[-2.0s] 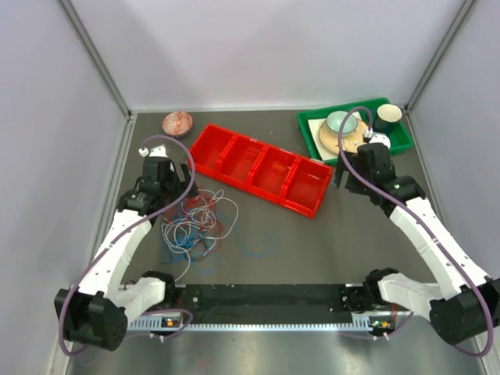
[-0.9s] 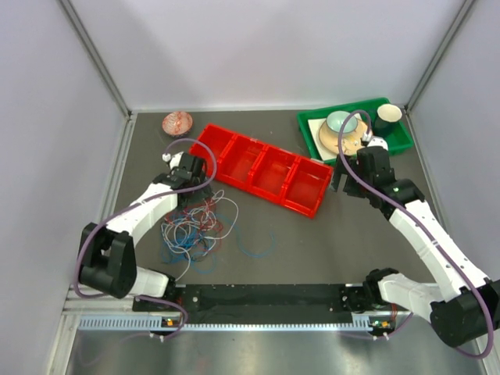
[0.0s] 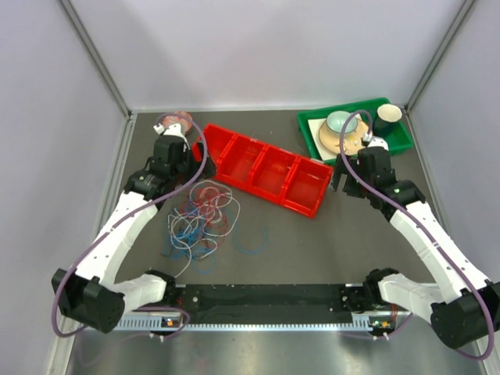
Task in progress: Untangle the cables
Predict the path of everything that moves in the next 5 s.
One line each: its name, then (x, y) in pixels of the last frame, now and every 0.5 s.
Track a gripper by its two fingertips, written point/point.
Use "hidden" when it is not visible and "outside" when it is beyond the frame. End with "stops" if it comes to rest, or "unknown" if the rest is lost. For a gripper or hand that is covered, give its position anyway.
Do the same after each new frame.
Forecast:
thin dark brown cable: (195, 228) (197, 228) (197, 228) (197, 228) (197, 228) (197, 228) (193, 231) (191, 230) (191, 230) (192, 228) (212, 222)
red cable: (205, 210) (211, 209) (211, 209) (211, 209) (209, 206) (207, 203) (196, 196) (197, 194) (198, 194) (194, 192) (206, 194)
robot's left gripper: (190, 175)/(215, 168) (192, 180)/(218, 178) (195, 187)/(221, 187) (192, 195)/(218, 195) (206, 197)/(210, 198) (197, 166)/(197, 166) (180, 133)/(180, 133) (187, 132)/(187, 132) (186, 131)/(186, 131) (176, 127)/(176, 127) (164, 120)/(164, 120)
robot's right gripper: (331, 182)/(359, 187) (330, 182)/(358, 188) (330, 182)/(358, 187) (329, 182)/(357, 188) (325, 183)/(353, 189) (325, 182)/(352, 187) (313, 179)/(338, 184) (261, 212)/(282, 205) (232, 219)/(247, 213) (228, 219)/(228, 219) (262, 208)/(262, 208)

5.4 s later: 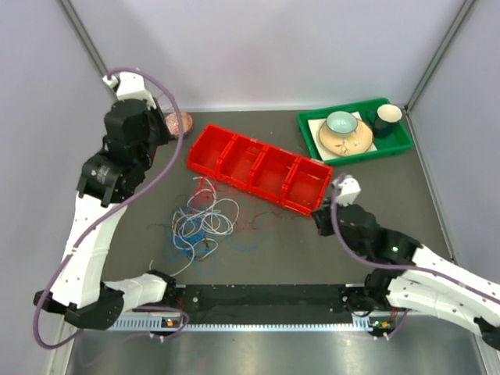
thin dark brown cable: (228, 217) (240, 211) (247, 209) (248, 209) (249, 210) (250, 210) (250, 207) (256, 200) (236, 209) (212, 221) (212, 222)
red cable: (216, 195) (229, 208) (242, 213) (248, 214) (249, 214) (250, 216) (237, 211) (225, 216) (221, 227) stops
robot's left gripper: (162, 119)/(162, 119) (157, 176)/(173, 172) (229, 184)/(251, 183) (264, 197)/(285, 195) (263, 199)/(282, 199) (259, 203)/(272, 203) (235, 191)/(235, 191) (169, 192)/(169, 192) (146, 200)/(146, 200) (147, 205)/(147, 205) (154, 204)/(154, 204)
robot's right gripper: (312, 211)/(312, 211) (332, 190)/(332, 190) (322, 198)/(322, 198) (325, 198)/(325, 198) (325, 199)/(325, 199) (325, 198)/(325, 198) (327, 198)/(327, 198) (362, 156)/(362, 156) (406, 154)/(406, 154) (468, 160)/(468, 160) (269, 189)/(283, 185)

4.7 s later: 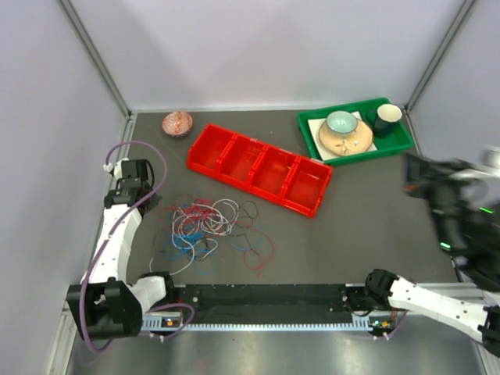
thin dark brown cable: (212, 222) (212, 222) (213, 222) (217, 220) (255, 209) (310, 184) (329, 168) (313, 156) (312, 150) (309, 149) (303, 141)
robot's left gripper: (150, 205)/(150, 205) (155, 204)/(155, 204) (156, 204)/(156, 204) (156, 203)/(156, 203) (151, 204)/(151, 204) (144, 206)/(144, 206) (141, 204)/(166, 189) stops
robot's right gripper: (404, 149)/(404, 150) (246, 210)/(267, 205) (228, 219)/(242, 220) (238, 209)/(238, 209) (289, 182)/(289, 182) (321, 170)/(321, 170) (335, 153)/(335, 153) (321, 137)/(321, 137) (317, 131)/(317, 131) (324, 131)/(324, 131) (325, 109)/(325, 109)

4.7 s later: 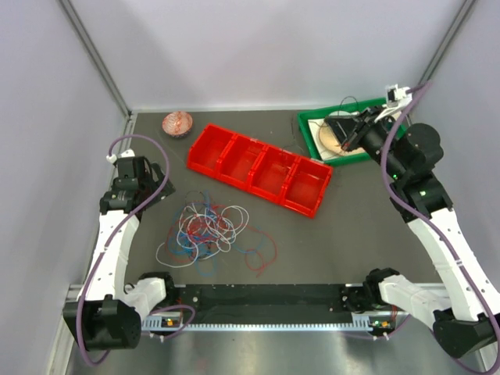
thin dark brown cable: (309, 139) (298, 144) (307, 145) (315, 146) (319, 152) (317, 167) (312, 180) (307, 185) (304, 186) stops
robot's right gripper: (327, 117)/(327, 117) (314, 116)/(314, 116) (318, 122)/(318, 122) (323, 122)/(323, 122) (327, 137)/(327, 137) (328, 154)/(328, 154) (326, 173)/(326, 173) (314, 180)/(314, 180) (294, 193)/(294, 193) (295, 175)/(295, 175) (287, 185)/(287, 185)

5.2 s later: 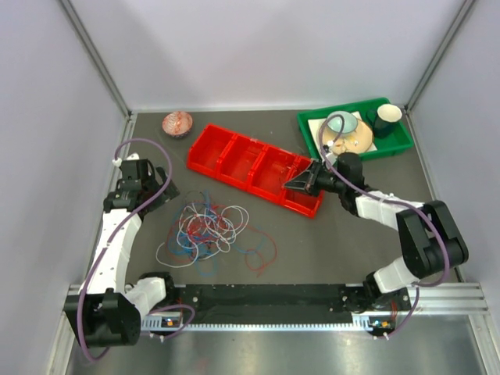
robot's right gripper: (284, 185)/(284, 185) (292, 178)/(301, 184) (296, 181)/(312, 189) (316, 186)/(320, 187) (307, 176)/(308, 177) (310, 175)/(311, 175) (291, 170)/(307, 170) (293, 171)/(305, 170) (301, 170)/(302, 170) (303, 180)/(303, 180) (305, 174)/(314, 174)

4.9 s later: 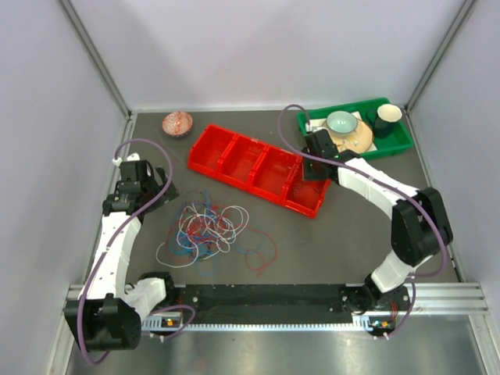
robot's right gripper: (305, 176)/(311, 176) (301, 173)/(320, 172) (303, 185)/(323, 181) (309, 182)/(310, 181) (307, 178)/(307, 178) (309, 180)/(315, 180) (305, 165)/(320, 163) (306, 165)/(313, 165) (309, 167)/(309, 167) (308, 174)/(308, 174) (302, 170)/(317, 171)

